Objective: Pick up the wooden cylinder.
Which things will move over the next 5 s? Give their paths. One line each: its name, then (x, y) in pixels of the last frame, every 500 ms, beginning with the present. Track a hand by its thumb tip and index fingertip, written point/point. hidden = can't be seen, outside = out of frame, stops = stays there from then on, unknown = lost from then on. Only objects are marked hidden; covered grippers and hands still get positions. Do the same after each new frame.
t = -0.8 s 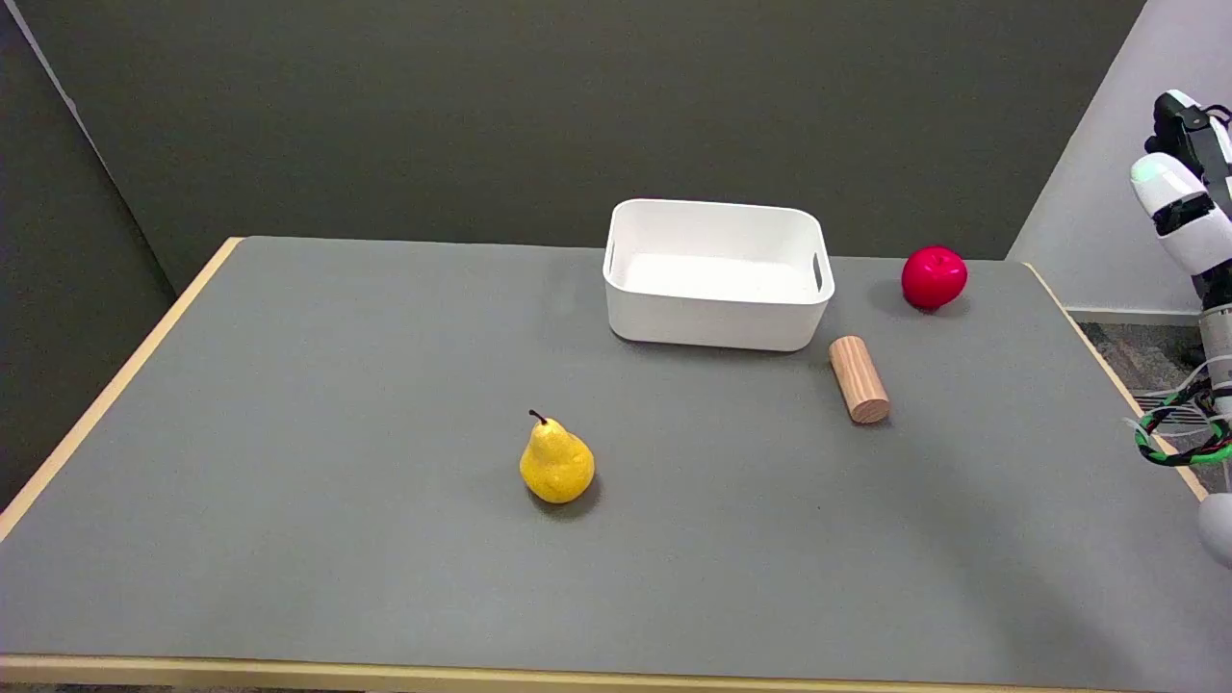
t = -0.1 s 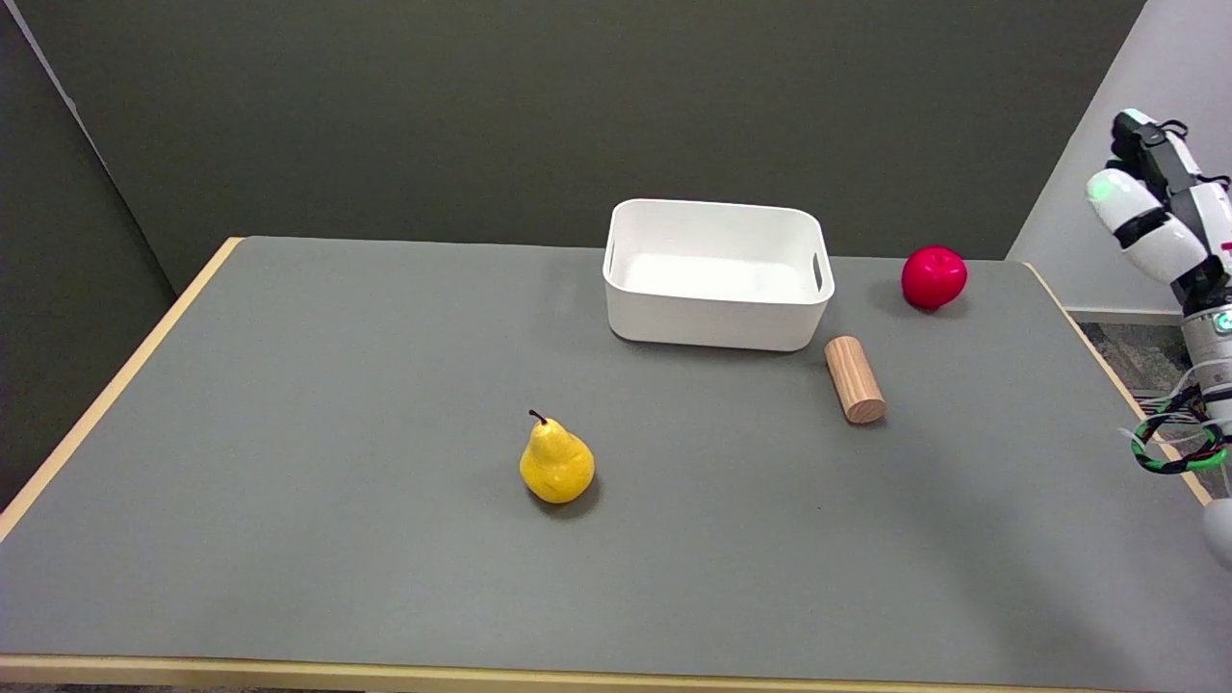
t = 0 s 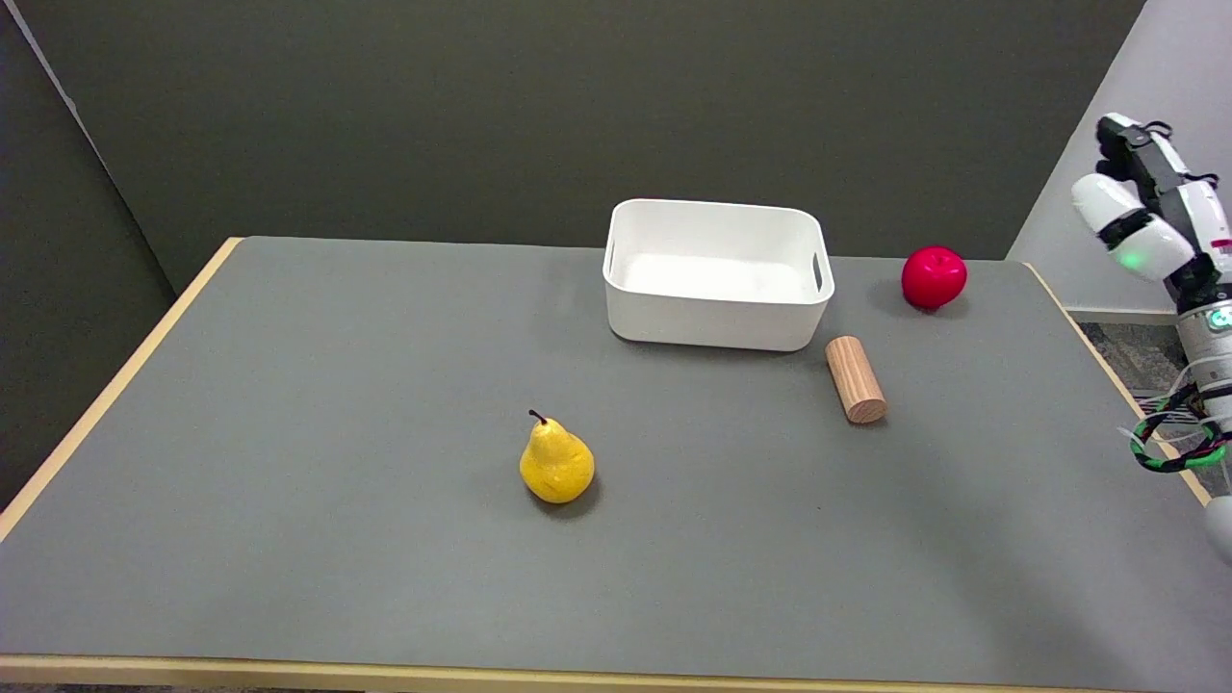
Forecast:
right robot hand: (1080, 185)/(1101, 142) (986, 203)/(1009, 164) (927, 233)/(955, 202) (911, 254)/(946, 233) (889, 289)/(932, 270) (859, 304)/(911, 285) (864, 294)/(928, 270) (859, 290)/(933, 262) (841, 309)/(924, 279) (842, 348)/(932, 322) (828, 358)/(914, 333)

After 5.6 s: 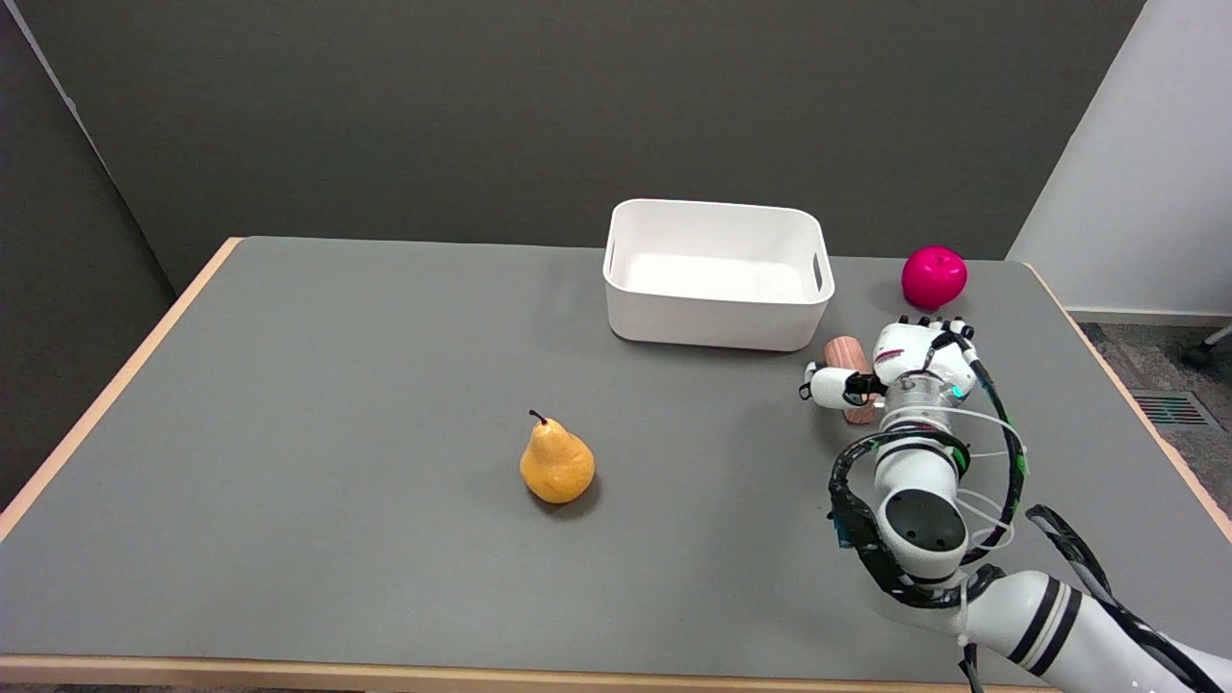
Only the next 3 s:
right robot hand: (810, 370)/(893, 346) (810, 375)/(889, 346) (810, 379)/(884, 345) (804, 377)/(875, 341) (808, 387)/(874, 348) (829, 393)/(878, 354) (832, 393)/(880, 354)

